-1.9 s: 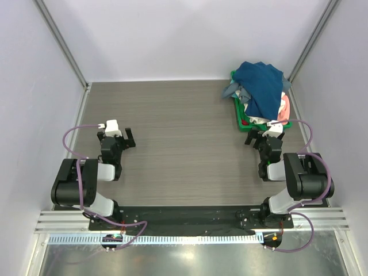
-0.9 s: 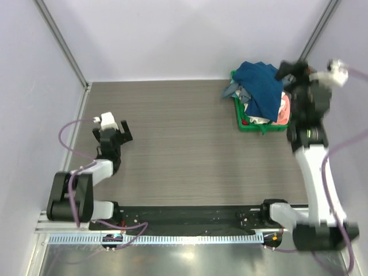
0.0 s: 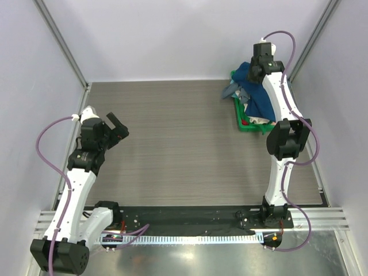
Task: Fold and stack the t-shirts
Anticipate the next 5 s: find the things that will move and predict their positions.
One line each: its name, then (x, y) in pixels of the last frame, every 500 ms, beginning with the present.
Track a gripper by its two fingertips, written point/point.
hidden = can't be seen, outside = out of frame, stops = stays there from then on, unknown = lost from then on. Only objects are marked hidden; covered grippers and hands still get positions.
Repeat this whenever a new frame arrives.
dark blue t-shirt: (260, 89) (245, 89) (188, 118) (153, 138) (153, 138) (153, 138) (153, 138) (153, 138) (152, 137) (158, 123) (163, 137)
green basket of clothes: (260, 102) (260, 102) (260, 102) (264, 102) (273, 102) (279, 102) stops
robot's left gripper: (108, 139)/(126, 127) (102, 144)/(121, 134) (97, 147)/(117, 137) (98, 147)/(118, 137) (99, 148)/(119, 138) (101, 148)/(121, 138) (104, 143)/(119, 133) (110, 136)/(120, 130) (114, 129)/(115, 129) (86, 100)/(87, 99) (40, 112)/(40, 112)
robot's right gripper: (251, 80)/(257, 81) (252, 77)/(252, 77) (182, 70)/(204, 65) (216, 87)/(233, 90) (219, 102)/(236, 105) (239, 109)/(255, 112) (192, 130)/(208, 128) (197, 141)/(211, 139) (204, 145)/(204, 145) (231, 106)/(231, 106) (282, 94)/(282, 94)

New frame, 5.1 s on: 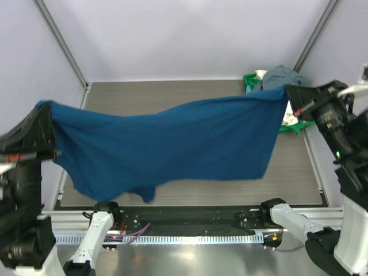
dark blue t-shirt: (164, 144) (179, 144) (188, 149) (190, 150) (185, 140) (178, 128) stops
robot's left gripper: (48, 96)/(48, 96) (102, 62)/(113, 60) (113, 126)/(130, 117) (140, 137)/(155, 130) (135, 106)/(150, 100) (117, 111)/(135, 104) (130, 180)/(147, 172) (141, 185)/(152, 178) (149, 182)/(149, 182) (148, 182)/(148, 182) (145, 183)/(146, 182)
robot's right gripper: (286, 83)/(286, 83) (239, 85)/(246, 88) (227, 116)/(245, 123) (216, 124)/(232, 128) (207, 102)/(222, 107) (207, 105)/(222, 110) (227, 140)/(244, 148) (240, 148)/(255, 159) (240, 140)/(251, 149) (243, 145)/(247, 148) (241, 145)/(252, 155)

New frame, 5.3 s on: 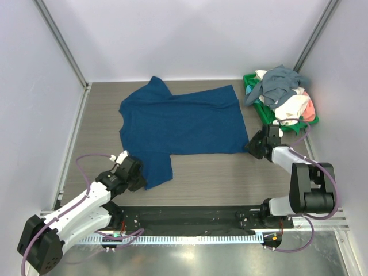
dark blue t-shirt: (177, 128) (179, 129) (182, 128) (182, 124) (181, 120) (181, 119) (181, 119) (182, 119) (182, 112) (180, 129) (179, 136)
robot's left gripper: (145, 183)/(145, 183) (143, 180)/(144, 180) (137, 170)/(137, 170) (131, 131)/(131, 131) (135, 112)/(135, 112) (127, 115)/(143, 110) (124, 158)/(137, 148) (125, 151)/(133, 144) (125, 122)/(125, 121) (121, 159)/(123, 157) (112, 157)/(124, 146)
robot's right gripper: (245, 148)/(249, 152) (248, 156)/(248, 156) (250, 159)/(250, 159) (248, 135)/(248, 135) (244, 124)/(244, 124) (238, 119)/(251, 131) (240, 138)/(251, 148) (243, 141)/(244, 141) (243, 127)/(243, 127) (246, 157)/(246, 157) (242, 150)/(254, 162)

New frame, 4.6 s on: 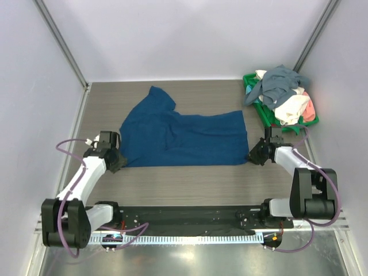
dark blue t-shirt: (179, 136) (179, 136) (179, 136) (179, 136) (179, 136) (179, 136) (179, 136) (179, 135) (182, 138) (183, 146) (183, 147)
robot's left gripper: (119, 168)/(124, 164) (113, 143)/(126, 133) (137, 83)/(149, 77) (151, 90)/(158, 86) (158, 91)/(158, 91) (159, 86)/(159, 86) (159, 88)/(159, 88) (155, 87)/(155, 87) (148, 103)/(148, 103) (133, 129)/(138, 127) (124, 141)/(134, 136)
robot's right gripper: (245, 157)/(248, 159) (242, 143)/(254, 154) (228, 132)/(242, 141) (223, 136)/(237, 144) (234, 113)/(246, 120) (235, 110)/(245, 114) (240, 112)/(241, 112) (239, 113)/(240, 113) (244, 117)/(244, 117) (244, 130)/(250, 132) (230, 127)/(246, 133)

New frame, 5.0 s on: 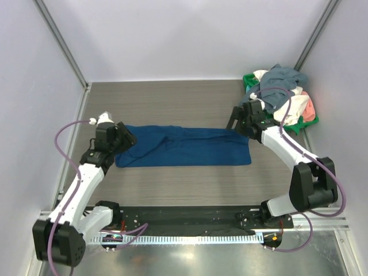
dark blue t-shirt: (183, 147) (183, 147) (179, 145) (165, 140) (162, 139) stops
robot's left gripper: (126, 143)/(135, 137) (140, 160)/(147, 155) (151, 111)/(159, 107) (139, 92)/(153, 88) (130, 146)/(144, 140) (120, 152)/(137, 146) stops
robot's right gripper: (228, 127)/(244, 133) (218, 133)/(231, 137) (186, 169)/(199, 171) (176, 150)/(194, 151) (180, 122)/(192, 125) (166, 105)/(177, 109) (162, 99)/(172, 103) (148, 108)/(157, 112) (163, 89)/(174, 93) (162, 106)/(173, 110) (145, 113)/(156, 116)

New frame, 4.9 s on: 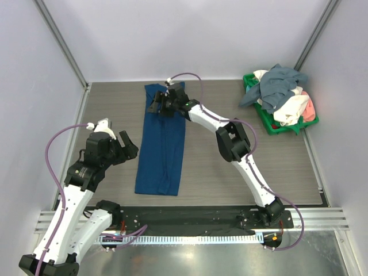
dark blue t-shirt: (162, 139) (162, 139) (162, 139) (162, 139) (164, 136) (164, 136) (164, 136) (164, 136) (168, 137) (169, 138) (172, 140)
robot's left gripper: (121, 153)/(137, 148) (120, 153)/(137, 148) (129, 168)/(144, 161) (140, 158)/(151, 151) (143, 150)/(155, 143) (137, 175)/(149, 167) (140, 179)/(150, 172) (140, 183)/(149, 176) (147, 190)/(155, 185) (155, 191)/(157, 190) (159, 197)/(160, 197)
robot's right gripper: (147, 112)/(158, 115) (147, 122)/(159, 123) (182, 121)/(196, 123) (182, 107)/(186, 108) (181, 95)/(192, 99) (195, 139)/(208, 144) (182, 179)/(192, 182) (178, 185)/(178, 185) (191, 185)/(191, 185) (191, 185)/(191, 185) (198, 192)/(198, 192)

